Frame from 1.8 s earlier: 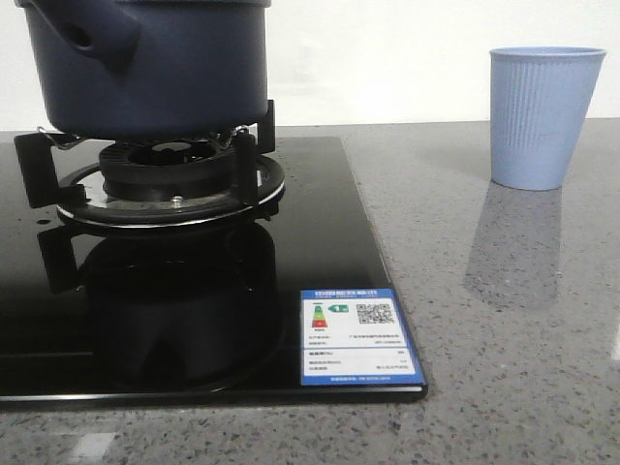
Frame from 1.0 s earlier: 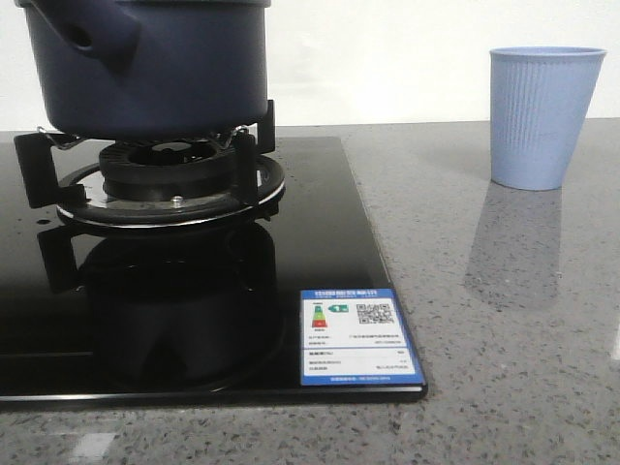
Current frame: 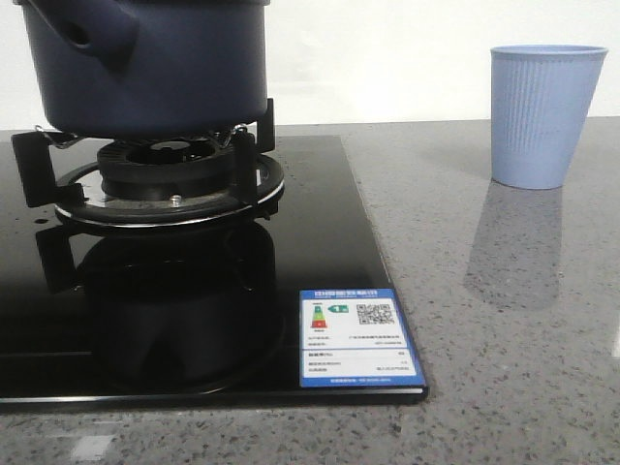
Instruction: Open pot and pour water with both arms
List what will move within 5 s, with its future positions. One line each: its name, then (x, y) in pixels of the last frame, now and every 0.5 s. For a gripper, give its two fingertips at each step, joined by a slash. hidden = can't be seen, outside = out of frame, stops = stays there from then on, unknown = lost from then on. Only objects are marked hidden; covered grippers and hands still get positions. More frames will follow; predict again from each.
right black gripper: outside outside outside outside outside outside outside outside (534, 117)/(618, 114) (507, 118)/(603, 114) (490, 126)/(590, 123)

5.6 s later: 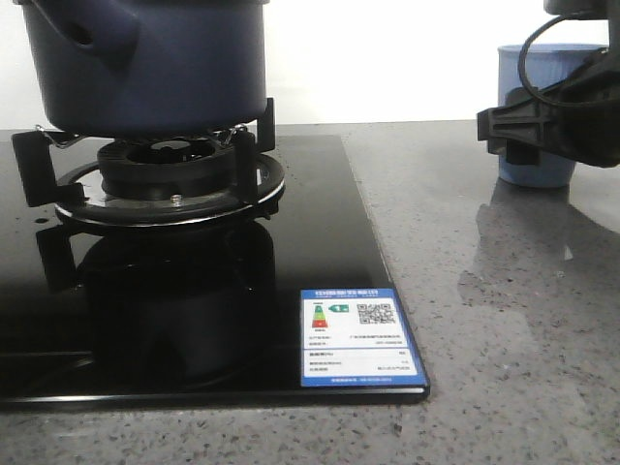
light blue ribbed cup: (546, 112) (482, 63) (418, 14) hidden hidden hidden hidden hidden hidden hidden hidden

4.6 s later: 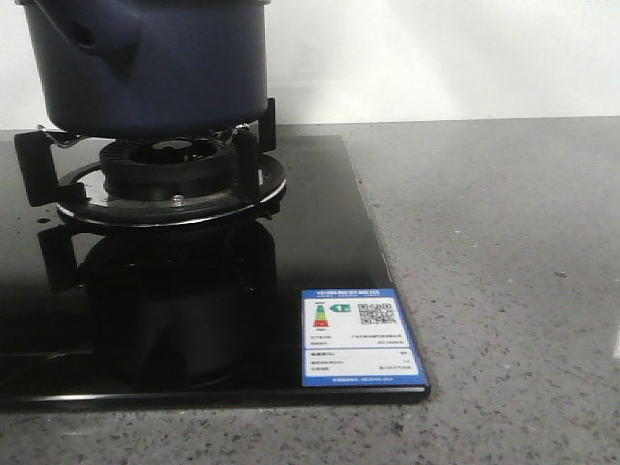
light blue ribbed cup: hidden (587, 14) (567, 38) (538, 82) (533, 107) (539, 112) stops
right black gripper: outside (536, 15)/(618, 15) (513, 61)/(606, 59) (489, 112)/(580, 105) (479, 135)/(575, 128) (490, 105)/(590, 102) (531, 113)/(614, 106) (596, 27)/(618, 25) (608, 21)/(618, 19) stops

